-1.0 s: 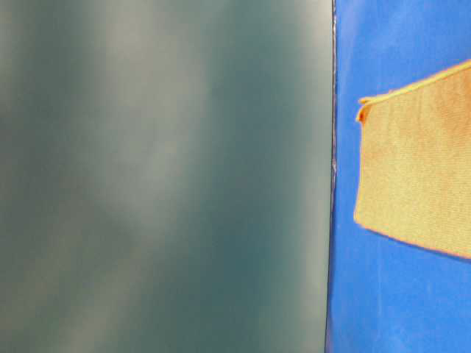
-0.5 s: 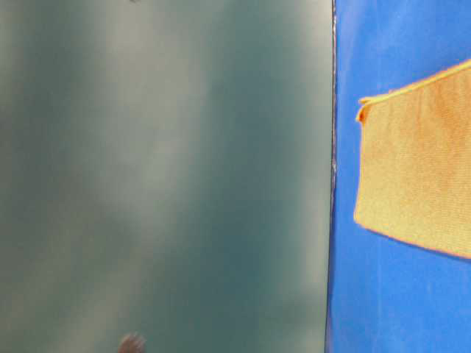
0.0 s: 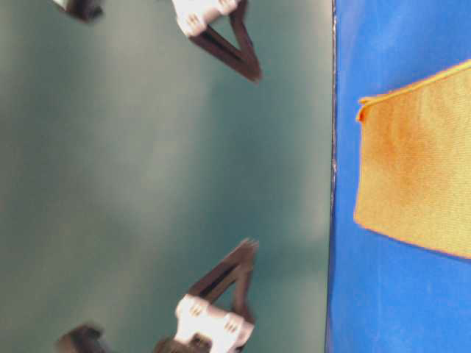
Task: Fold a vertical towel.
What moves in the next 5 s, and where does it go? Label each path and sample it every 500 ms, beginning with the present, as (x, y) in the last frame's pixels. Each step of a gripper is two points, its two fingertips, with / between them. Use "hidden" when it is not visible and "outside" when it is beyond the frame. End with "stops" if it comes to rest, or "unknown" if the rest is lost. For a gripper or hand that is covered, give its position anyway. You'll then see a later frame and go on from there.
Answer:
orange towel: (419, 162) (419, 162) (416, 160) (412, 158) (405, 156) (395, 157) (378, 155) (389, 152) (425, 148) (433, 147) (433, 148)
left gripper: (248, 241)/(255, 243) (337, 209)/(343, 212) (337, 209)/(343, 212) (337, 210)/(342, 213) (324, 210)/(329, 213) (307, 211)/(312, 214) (280, 214)/(286, 217) (323, 227)/(330, 230) (424, 231)/(432, 236) (455, 230)/(465, 238) (441, 244)/(463, 265)
right gripper: (256, 80)/(260, 76) (345, 112)/(349, 107) (342, 112)/(346, 108) (339, 113)/(342, 108) (328, 114)/(332, 110) (308, 113)/(312, 108) (277, 101)/(282, 96) (306, 76)/(311, 70) (396, 68)/(401, 61) (428, 62)/(439, 54) (424, 51)/(453, 38)

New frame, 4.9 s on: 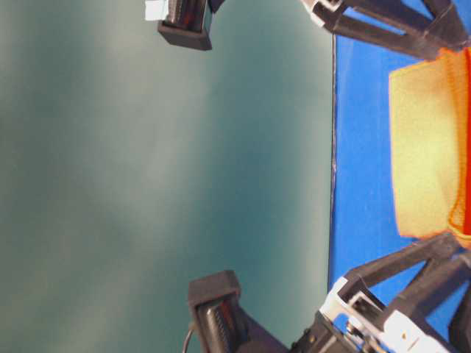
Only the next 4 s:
left gripper: (452, 238)/(470, 257) (392, 266)/(434, 298) outside outside outside outside outside outside outside
right gripper: (435, 55)/(464, 45) (377, 31)/(402, 6) outside outside outside outside outside outside outside

